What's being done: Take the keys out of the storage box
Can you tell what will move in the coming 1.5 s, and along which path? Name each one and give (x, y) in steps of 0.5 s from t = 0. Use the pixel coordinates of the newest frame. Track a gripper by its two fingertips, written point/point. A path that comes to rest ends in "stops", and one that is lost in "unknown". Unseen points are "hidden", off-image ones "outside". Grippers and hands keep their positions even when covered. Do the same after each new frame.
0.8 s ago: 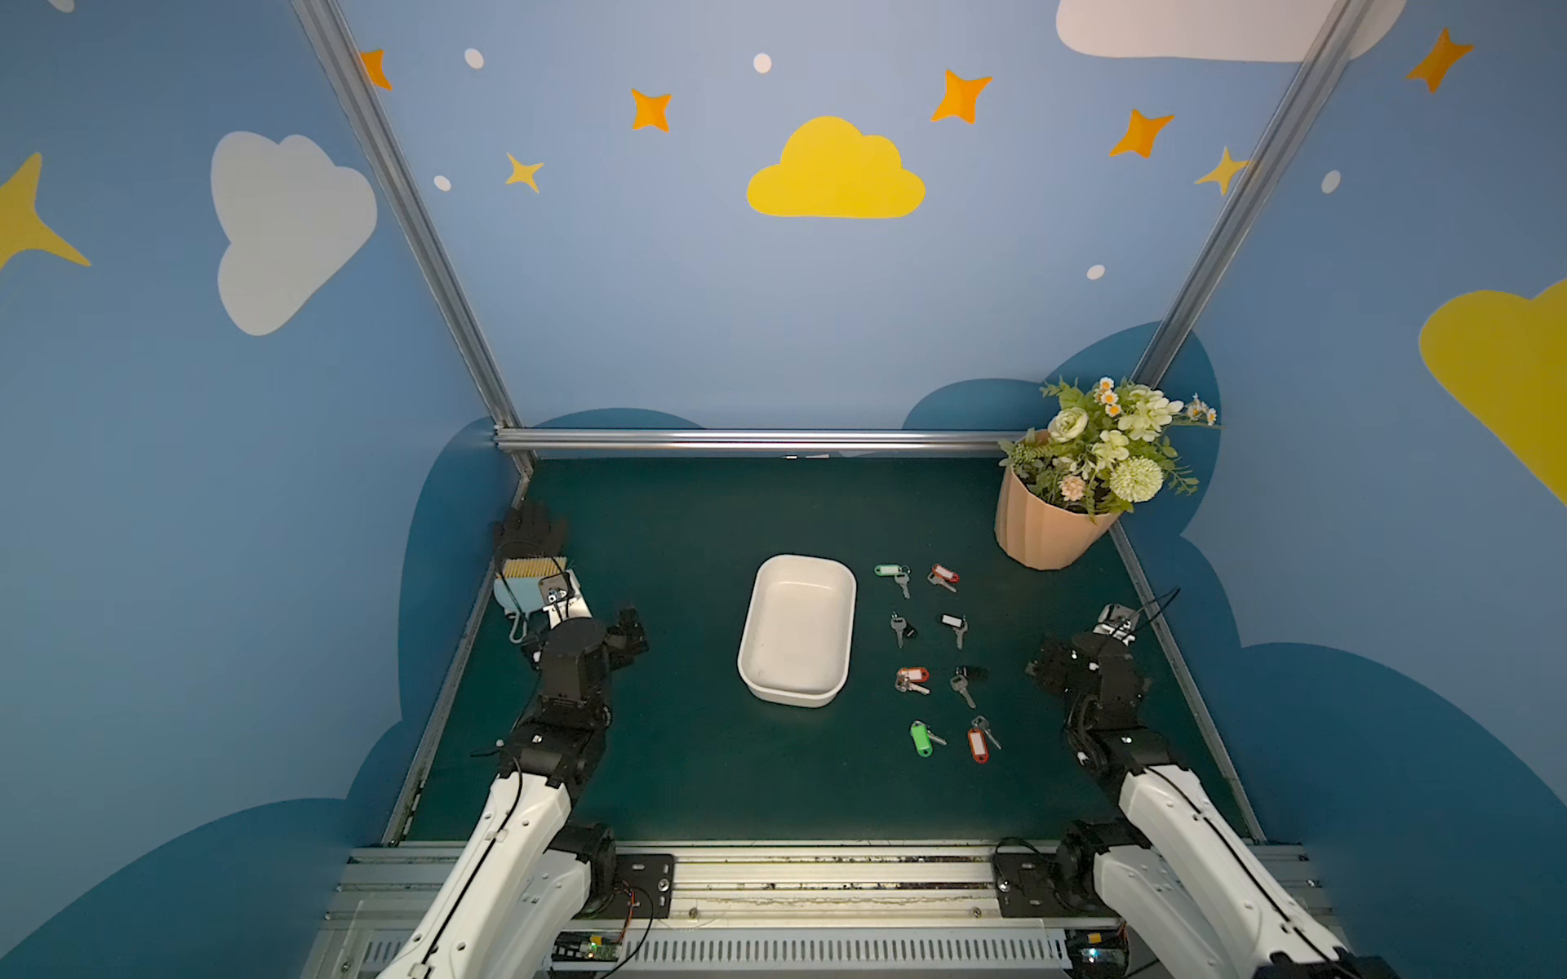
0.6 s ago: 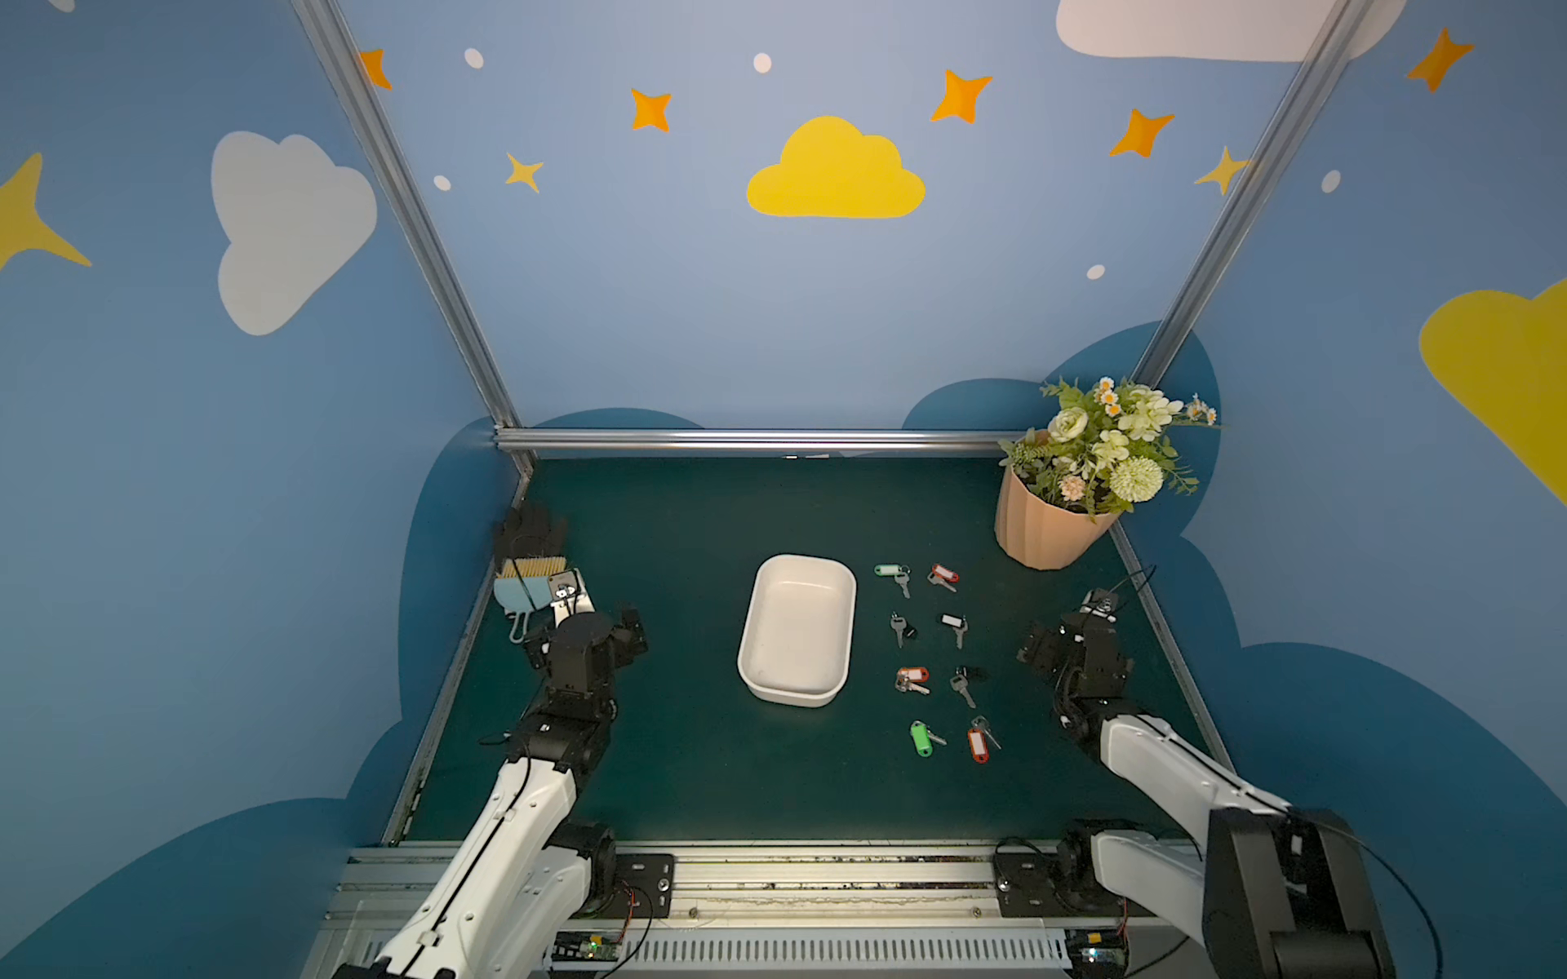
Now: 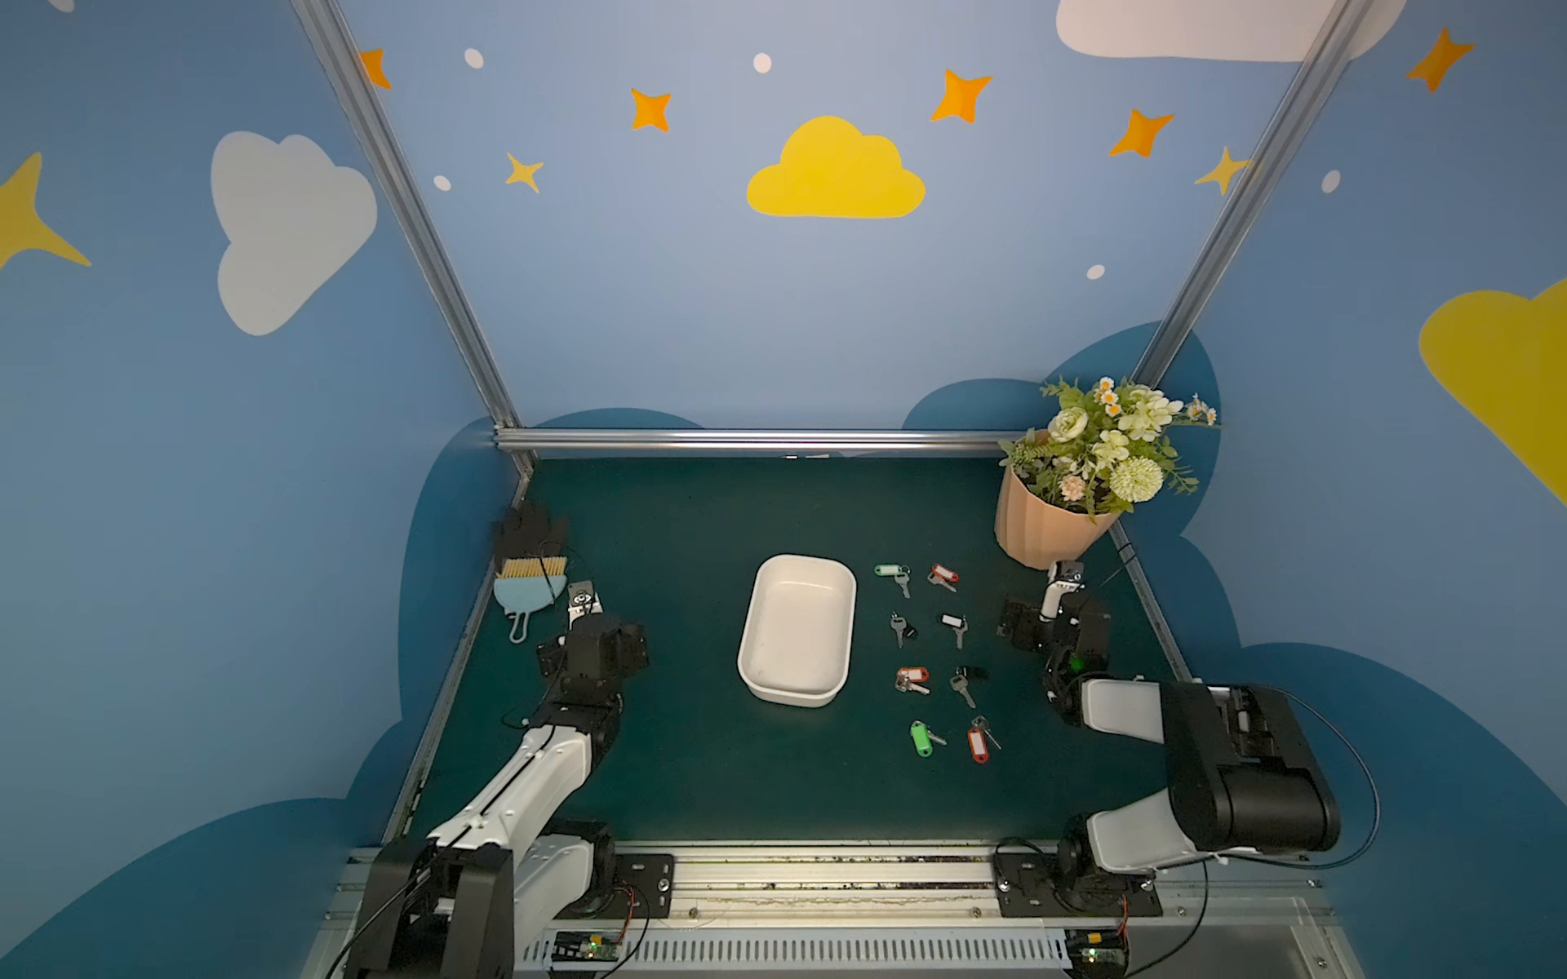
left gripper: (575, 587)/(590, 585) (589, 572)/(604, 571) (605, 570)/(620, 570) (609, 565)/(624, 565)

